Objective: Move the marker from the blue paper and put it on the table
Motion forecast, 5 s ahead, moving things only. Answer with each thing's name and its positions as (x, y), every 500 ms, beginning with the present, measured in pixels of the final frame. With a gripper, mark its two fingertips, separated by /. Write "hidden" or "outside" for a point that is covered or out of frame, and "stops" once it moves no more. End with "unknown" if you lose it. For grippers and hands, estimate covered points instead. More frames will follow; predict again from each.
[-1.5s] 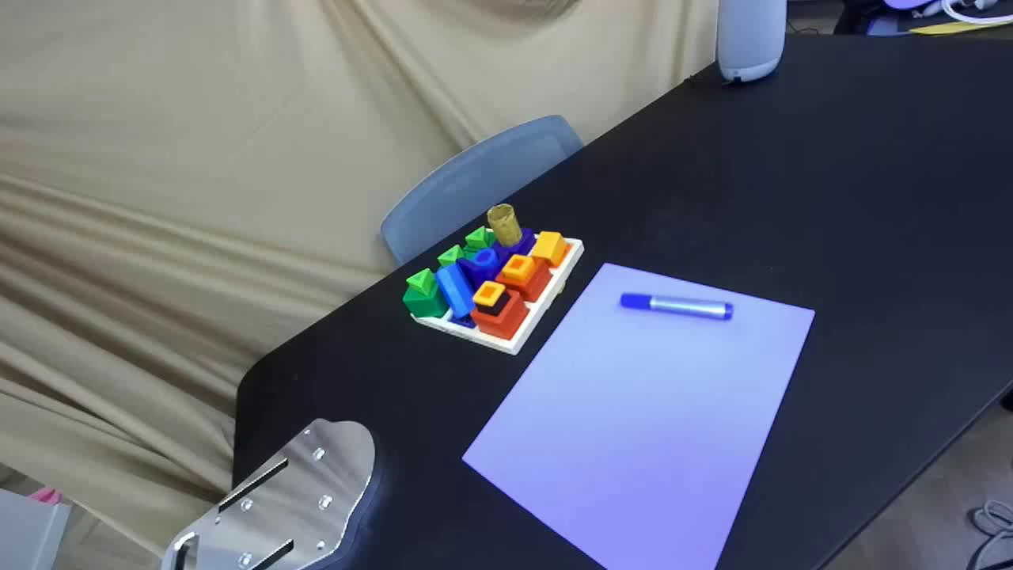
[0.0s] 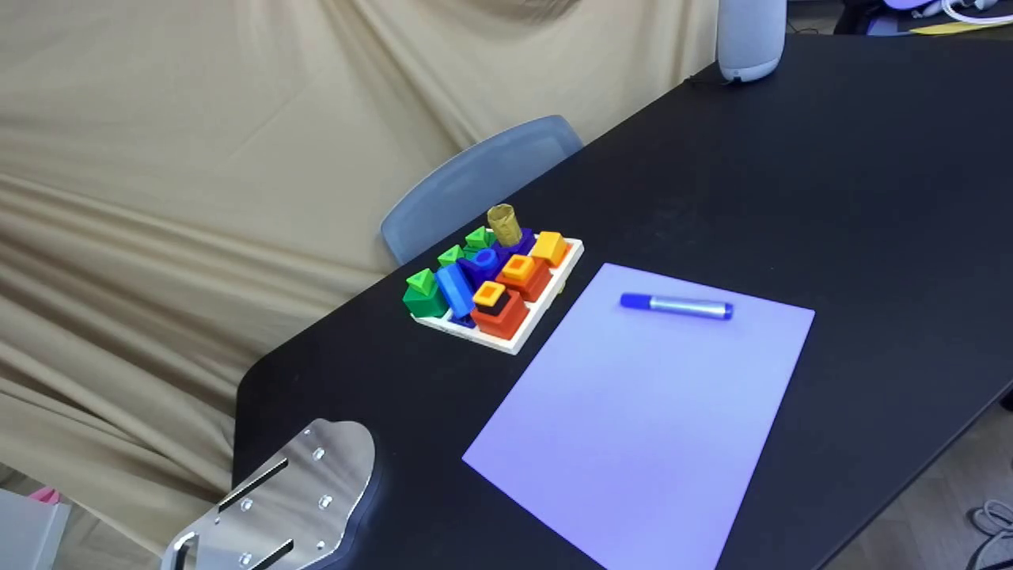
blue-capped marker: (676, 306) (676, 306) (676, 306) (676, 306) (676, 306) (676, 306) (676, 306) (679, 296) (684, 280) (690, 263) (722, 233)
black robot gripper: outside outside (874, 146)/(862, 85) (759, 234)/(753, 176) (692, 288)/(692, 230) (681, 301)/(683, 246) (660, 321)/(666, 274) (652, 316)/(659, 280) (656, 291)/(662, 266) (660, 266)/(665, 252) (693, 234)/(698, 222)

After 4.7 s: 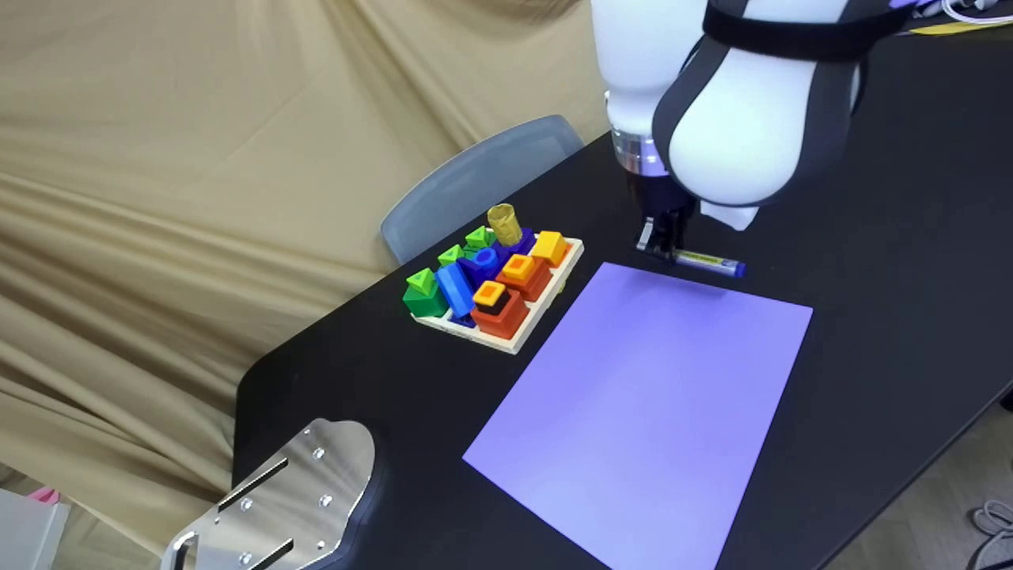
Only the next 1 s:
blue-capped marker: (692, 258) (738, 221) (757, 225)
black robot gripper: (662, 258)/(666, 247) (709, 222)/(714, 210) (723, 221)/(731, 209)

